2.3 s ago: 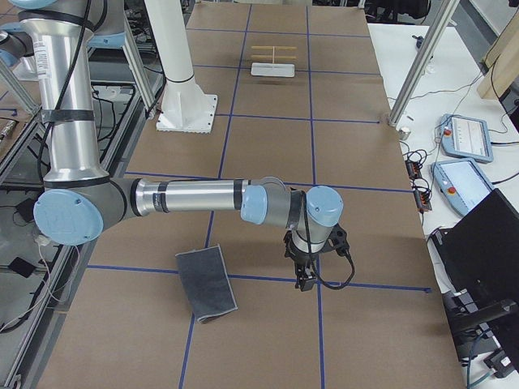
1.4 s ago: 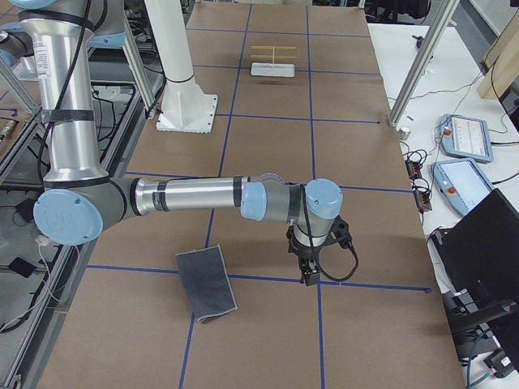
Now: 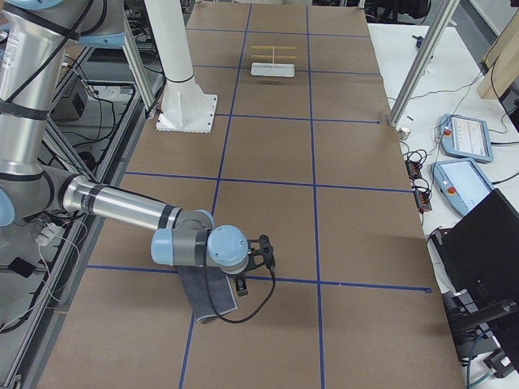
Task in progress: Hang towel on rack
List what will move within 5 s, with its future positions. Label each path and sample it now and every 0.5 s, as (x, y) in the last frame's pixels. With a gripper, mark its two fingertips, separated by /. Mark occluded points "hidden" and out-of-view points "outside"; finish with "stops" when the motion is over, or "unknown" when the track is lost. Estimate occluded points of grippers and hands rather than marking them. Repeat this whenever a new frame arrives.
grey and blue towel: (206, 282) (206, 282) (206, 282) (206, 282) (206, 282) (206, 282) (206, 282) (206, 282) (206, 282) (208, 282) (224, 278)
robot's right gripper: (234, 258)/(241, 286) (205, 284)/(209, 312) (205, 301)/(206, 326) (201, 303)/(200, 327) (195, 306)/(195, 327) (205, 308)/(206, 319) (208, 307)/(209, 320) (204, 311)/(204, 324) (203, 313)/(203, 323) (204, 316)/(204, 316) (224, 301)/(224, 301)

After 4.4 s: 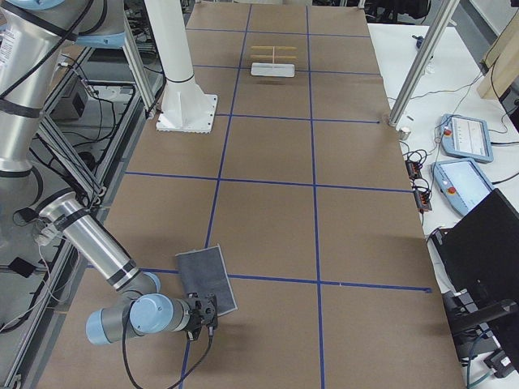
grey and blue towel: (206, 282) (222, 279) (238, 276) (274, 241) (318, 194) (339, 153) (329, 122) (322, 108) (314, 94) (307, 83) (307, 81)
robot's left gripper: outside outside outside outside outside outside (322, 4)/(314, 8) (322, 27)/(309, 30) (320, 43)/(305, 46) (317, 54)/(303, 56) (311, 60)/(296, 61)
robot's right gripper: (203, 317)/(203, 317) (220, 303)/(220, 304) (258, 287)/(259, 288) (316, 251)/(316, 251) (345, 186)/(346, 186) (340, 127)/(341, 127) (332, 95)/(332, 96) (323, 77)/(323, 77) (313, 66)/(313, 66) (309, 59)/(309, 59) (309, 57)/(309, 57)

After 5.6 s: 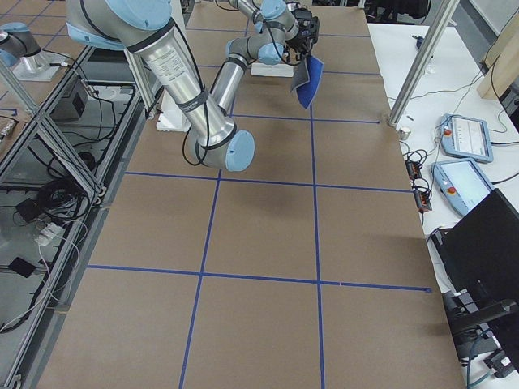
grey and blue towel: (307, 80) (305, 81) (302, 82) (301, 83) (299, 83) (297, 84) (295, 84) (293, 80) (291, 67) (288, 56) (282, 50)
robot's left gripper: (303, 63)/(290, 64) (301, 64)/(291, 63) (300, 64)/(291, 63) (298, 64)/(294, 64) (296, 64)/(296, 64) (296, 64)/(296, 64) (296, 63)/(296, 63) (296, 58)/(296, 58) (295, 48)/(295, 48) (290, 37)/(290, 37) (286, 30)/(286, 30)
robot's right gripper: (309, 56)/(309, 56) (306, 57)/(306, 57) (304, 58)/(304, 58) (304, 58)/(304, 58) (304, 57)/(303, 58) (305, 49)/(304, 64) (314, 51)/(313, 71) (326, 71)/(326, 91) (342, 100)/(345, 119) (348, 137)/(357, 156) (348, 163)/(360, 182)

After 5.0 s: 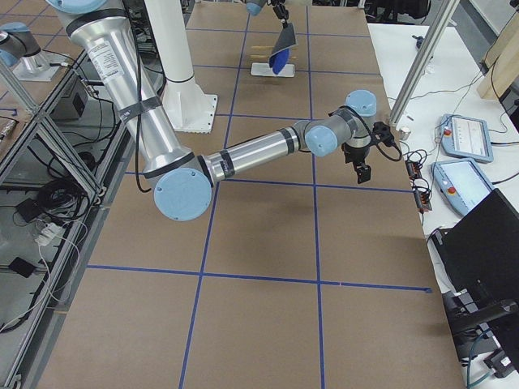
robot's left gripper: (286, 30)/(286, 30) (286, 31)/(286, 31) (287, 35)/(287, 35) (289, 36)/(285, 36) (295, 28)/(289, 27) (303, 16)/(297, 17) (308, 6)/(302, 10) outside/(306, 5) outside/(302, 1) outside/(296, 2) outside/(288, 2)
robot's right gripper: (348, 163)/(360, 182) (349, 176)/(362, 195) (349, 191)/(363, 211) (347, 196)/(361, 216) (346, 210)/(358, 232) (328, 235)/(337, 260) (322, 247)/(330, 273) (322, 257)/(331, 284) (319, 261)/(327, 289) stops

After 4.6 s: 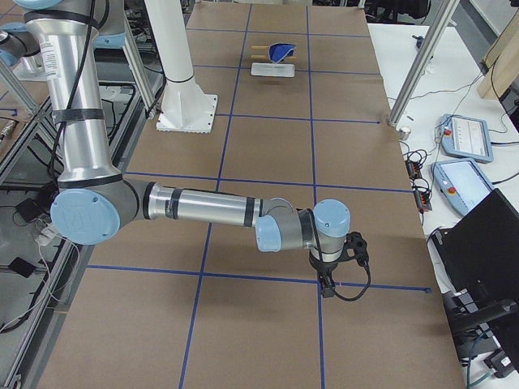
robot's left gripper: outside/(296, 2) outside/(287, 2) outside stops
robot's right gripper: (317, 263)/(324, 292) (319, 263)/(326, 292) (319, 265)/(326, 294) (314, 270)/(323, 300) (313, 275)/(322, 305) (305, 281)/(313, 312) (297, 289)/(305, 319) stops

